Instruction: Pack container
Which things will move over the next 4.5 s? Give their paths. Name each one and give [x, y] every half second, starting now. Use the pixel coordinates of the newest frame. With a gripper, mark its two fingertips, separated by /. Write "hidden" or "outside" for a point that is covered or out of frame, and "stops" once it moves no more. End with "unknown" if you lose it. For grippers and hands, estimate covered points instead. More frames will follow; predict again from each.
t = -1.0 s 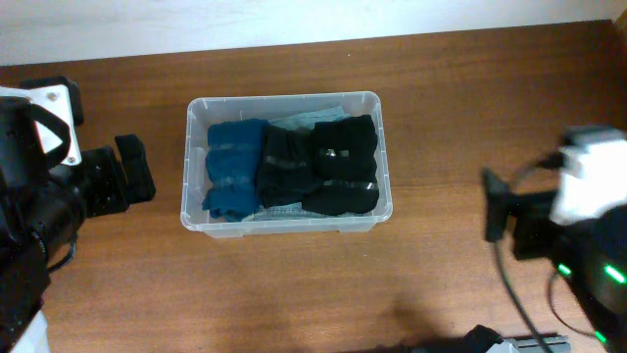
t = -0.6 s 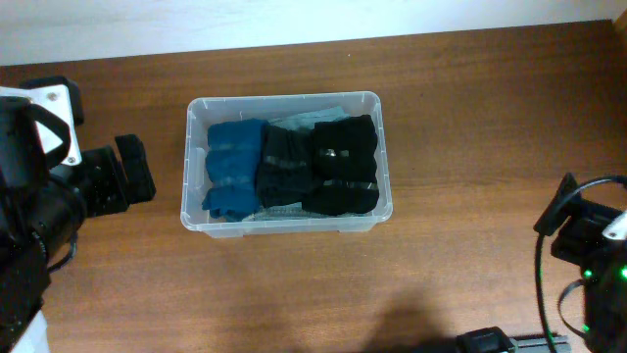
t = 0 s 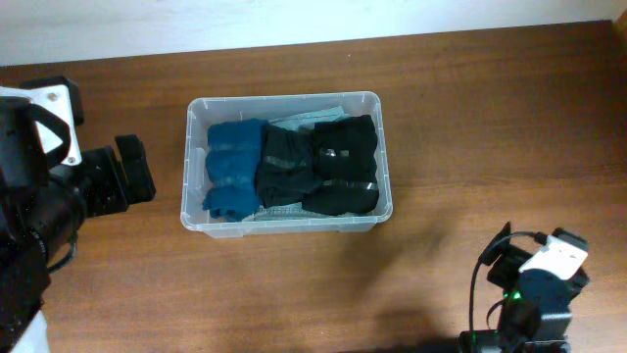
robot's left gripper: [60, 164]/[140, 148] [60, 164]/[140, 148] [60, 164]/[140, 148] [60, 164]/[140, 148] [63, 130]/[144, 121] [128, 193]/[192, 193] [161, 246]/[215, 248] [171, 247]/[222, 249] stops
robot's right gripper: [506, 226]/[560, 252] [478, 239]/[527, 259] [470, 241]/[519, 259] stops

